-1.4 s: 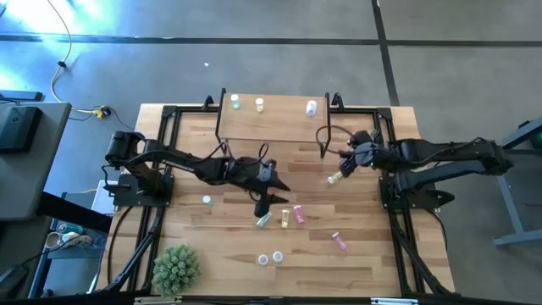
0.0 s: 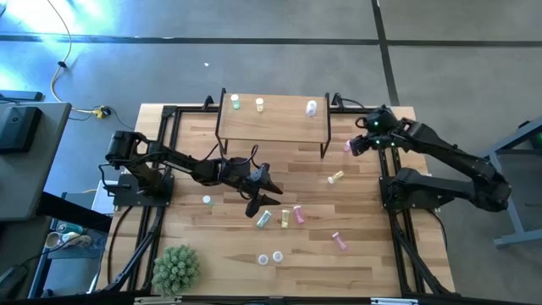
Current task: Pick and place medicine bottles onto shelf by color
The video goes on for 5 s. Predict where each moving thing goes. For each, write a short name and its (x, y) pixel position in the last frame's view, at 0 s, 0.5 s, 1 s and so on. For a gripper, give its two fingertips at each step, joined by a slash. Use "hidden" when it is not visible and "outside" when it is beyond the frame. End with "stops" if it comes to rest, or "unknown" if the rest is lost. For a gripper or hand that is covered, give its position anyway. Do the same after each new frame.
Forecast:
pink medicine bottle with white cap: (347, 147) hidden hidden hidden (347, 147) (342, 151) (336, 158) (330, 163) (315, 165) (300, 134) (289, 110)
robot's right gripper: (354, 143)/(362, 140) (347, 143)/(355, 141) (347, 142)/(355, 140) (345, 144)/(352, 142) (346, 146)/(351, 144) (342, 150)/(345, 149) (334, 158)/(337, 155) (329, 165)/(332, 162) (314, 168)/(316, 164) (296, 133)/(299, 129) (290, 107)/(294, 104)

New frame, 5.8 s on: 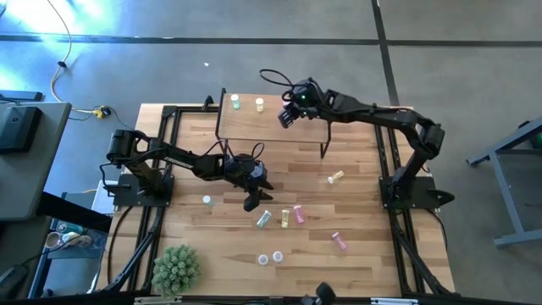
robot's left gripper: (272, 190)/(272, 199) (272, 190)/(272, 199) (272, 190)/(272, 199) (272, 188)/(272, 196) (272, 186)/(273, 195) (269, 188)/(271, 197) (249, 187)/(252, 197) (219, 189)/(226, 197) (210, 196)/(218, 202) (204, 196)/(212, 202) (203, 196)/(211, 202)
robot's right gripper: (285, 108)/(288, 105) (286, 109)/(290, 107) (282, 109)/(289, 104) (291, 113)/(297, 106) (308, 142)/(313, 133) (312, 175)/(314, 166) (307, 182)/(309, 173) (307, 179)/(309, 170) stops

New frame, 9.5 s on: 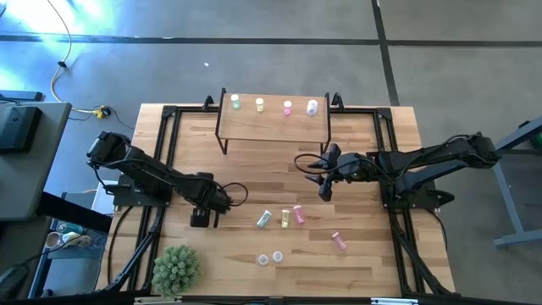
green medicine bottle with white cap: hidden hidden hidden hidden hidden (260, 185) (266, 180) (271, 180) (274, 180) (275, 179) (276, 175)
robot's left gripper: (206, 197)/(205, 208) (206, 196)/(205, 206) (206, 199)/(206, 205) (222, 199)/(221, 204) (246, 178)/(244, 182) (261, 178)/(259, 181) (271, 178)/(269, 180) (277, 177)/(275, 179) stops
robot's right gripper: (305, 176)/(308, 167) (305, 176)/(308, 167) (305, 176)/(307, 167) (303, 184)/(306, 177) (288, 200)/(289, 195) (282, 187)/(283, 184) (277, 190)/(277, 187) stops

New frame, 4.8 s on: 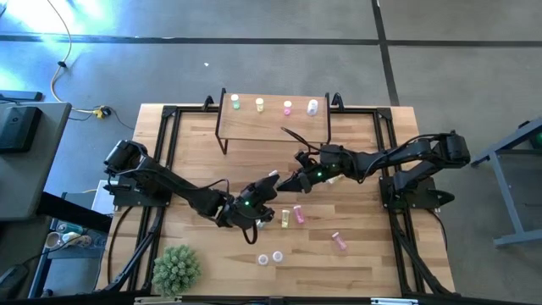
green medicine bottle with white cap: (275, 178) (276, 171) (277, 165) (278, 158) (280, 155) (278, 166) (272, 176) (265, 179) stops
robot's left gripper: (278, 175)/(276, 176) (278, 174)/(275, 177) (265, 169)/(268, 177) (257, 163)/(264, 174) (256, 155)/(261, 167) (262, 163)/(263, 175) (264, 170)/(264, 182) (262, 170)/(263, 182) stops
robot's right gripper: (277, 189)/(277, 188) (277, 188)/(277, 187) (276, 177)/(276, 176) (278, 166)/(278, 162) (280, 160)/(282, 156) (280, 173)/(281, 169) (273, 183)/(274, 178) (264, 187)/(265, 183) stops

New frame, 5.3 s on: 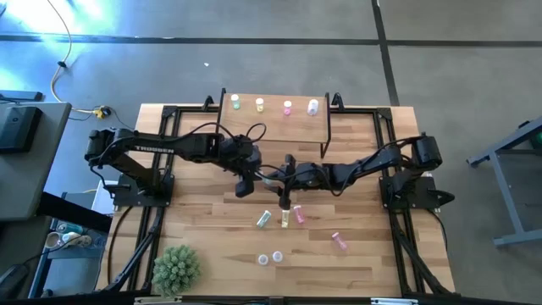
green medicine bottle with white cap: (263, 178) (252, 148) (241, 117) (236, 100) (239, 103) (239, 104) (238, 103) (239, 105) stops
robot's left gripper: (260, 172)/(261, 178) (248, 147)/(250, 153) (228, 100)/(232, 105) (229, 108)/(232, 112) (231, 114)/(235, 118) (229, 116)/(232, 120) (230, 113)/(233, 117) (228, 115)/(231, 119) stops
robot's right gripper: (264, 188)/(266, 178) (276, 178)/(279, 166) (280, 175)/(283, 163) stops

